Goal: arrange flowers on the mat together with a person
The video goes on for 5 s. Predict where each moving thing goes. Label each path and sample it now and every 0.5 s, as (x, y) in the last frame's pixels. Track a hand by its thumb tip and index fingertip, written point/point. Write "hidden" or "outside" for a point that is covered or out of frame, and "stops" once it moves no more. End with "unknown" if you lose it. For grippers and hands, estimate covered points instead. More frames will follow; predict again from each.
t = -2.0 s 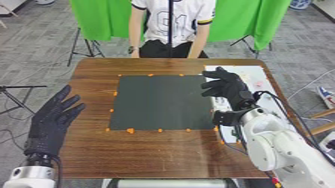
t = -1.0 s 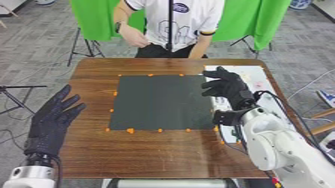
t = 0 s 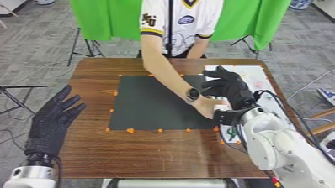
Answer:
bushy green sprig: (232, 130) (148, 102) (137, 111) (132, 114) stops
right robot hand: (202, 93)/(202, 86) (202, 94)/(202, 86) (202, 94)/(202, 86) (202, 94)/(202, 86) (216, 97)/(214, 88) (241, 101)/(234, 91) (265, 105)/(254, 93) (281, 119)/(267, 108) (285, 129)/(274, 121) (282, 133)/(274, 130) (280, 131)/(274, 129)
human hand on the left: (228, 108)/(229, 118) (151, 85)/(149, 95) (141, 102)/(135, 109) (137, 112)/(130, 118) outside outside outside outside outside outside outside

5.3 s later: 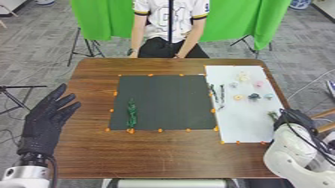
three-branched olive sprig: (278, 121) (272, 109) (220, 86) (170, 86) (157, 107) (156, 113) stops
left robot hand: (80, 104)/(74, 96) (79, 105)/(73, 97) (77, 104)/(72, 95) (80, 100)/(75, 91) (83, 95)/(78, 86) (85, 95)/(80, 86) (84, 96)/(80, 88) (78, 101)/(72, 92) (69, 107)/(63, 97) (65, 107)/(57, 98) (64, 106)/(57, 97)
right robot hand: (278, 131)/(274, 128) (276, 120)/(272, 116) (228, 96)/(222, 93) (180, 95)/(175, 92) (164, 114)/(160, 112) (161, 121)/(157, 120) (163, 120)/(157, 118) (181, 100)/(169, 90) (208, 88)/(200, 76) (222, 91)/(222, 82) (222, 94)/(224, 85)

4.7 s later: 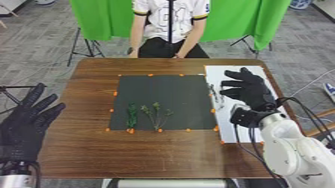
dark forked sprig: (217, 96) (217, 96) (206, 101) (192, 110) (185, 114) stops
left robot hand: (64, 105)/(57, 96) (64, 106)/(57, 97) (67, 106)/(60, 97) (68, 107)/(61, 97) (69, 107)/(62, 98) stops
right robot hand: (220, 92)/(221, 84) (224, 96)/(226, 86) (226, 94)/(228, 85) (226, 94)/(228, 85) (226, 96)/(227, 87) (227, 97)/(227, 88) (236, 104)/(234, 97) (243, 104)/(234, 96) (242, 103)/(232, 100) (241, 102)/(234, 100) (241, 103)/(235, 100)
human hand on the left: outside (191, 61)/(189, 71) (198, 87)/(196, 95) (191, 106)/(188, 113) (174, 88)/(170, 95) (155, 49)/(152, 55) (138, 58)/(132, 62) outside outside outside outside

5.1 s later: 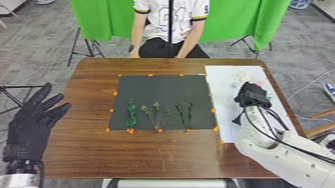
left robot hand: (70, 105)/(63, 96) (67, 92)/(59, 82) (63, 78)/(54, 68) (65, 67)/(56, 56) (86, 64)/(80, 52) (85, 63)/(78, 51) (77, 68)/(70, 57) (62, 80)/(53, 69) (53, 92)/(44, 83) (52, 98)/(43, 89) (57, 102)/(48, 92)
right robot hand: (241, 103)/(235, 100) (197, 105)/(192, 101) (153, 106)/(148, 103) (118, 108)/(114, 106) (119, 113)/(114, 111) (121, 114)/(114, 109) (121, 108)/(109, 102) (132, 92)/(119, 86) (170, 75)/(166, 65) (199, 92)/(198, 81) (210, 98)/(209, 88)

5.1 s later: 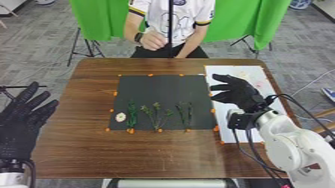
dark blue flower: hidden hidden hidden (143, 83) (139, 87) (134, 91) stops
left robot hand: (58, 102)/(49, 93) (57, 101)/(48, 93) (59, 102)/(51, 93) (60, 103)/(51, 94) (61, 103)/(53, 94) (62, 103)/(54, 94) stops
right robot hand: (211, 99)/(210, 88) (211, 98)/(210, 88) (211, 97)/(210, 87) (210, 97)/(210, 87) (210, 98)/(210, 88) (210, 98)/(209, 88) (220, 98)/(220, 88) (243, 97)/(237, 83) (258, 97)/(249, 84) (264, 98)/(257, 92) (269, 99)/(263, 98)
human hand on the left: (165, 40)/(163, 46) (249, 85)/(253, 90) (249, 87)/(252, 92) (145, 79)/(142, 85) (140, 63)/(137, 68) (135, 47)/(132, 52) outside outside outside outside outside

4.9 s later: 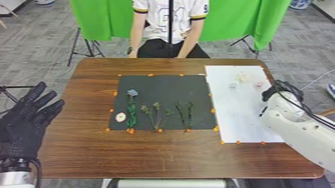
left robot hand: (64, 101)/(56, 92) (64, 100)/(56, 92) (63, 99)/(55, 91) (63, 98)/(55, 90) (65, 95)/(57, 86) (66, 91)/(57, 82) (69, 88)/(61, 79) (71, 89)/(63, 79) (70, 91)/(62, 82) (69, 96)/(61, 87) (69, 102)/(61, 92)
right robot hand: (269, 99)/(263, 98) (269, 98)/(265, 96) (264, 93)/(259, 90) (247, 85)/(241, 80) (191, 85)/(186, 81) (150, 98)/(145, 95) (149, 103)/(144, 101) (149, 103)/(143, 100) (151, 102)/(143, 97) (165, 101)/(159, 94) (183, 99)/(179, 90)

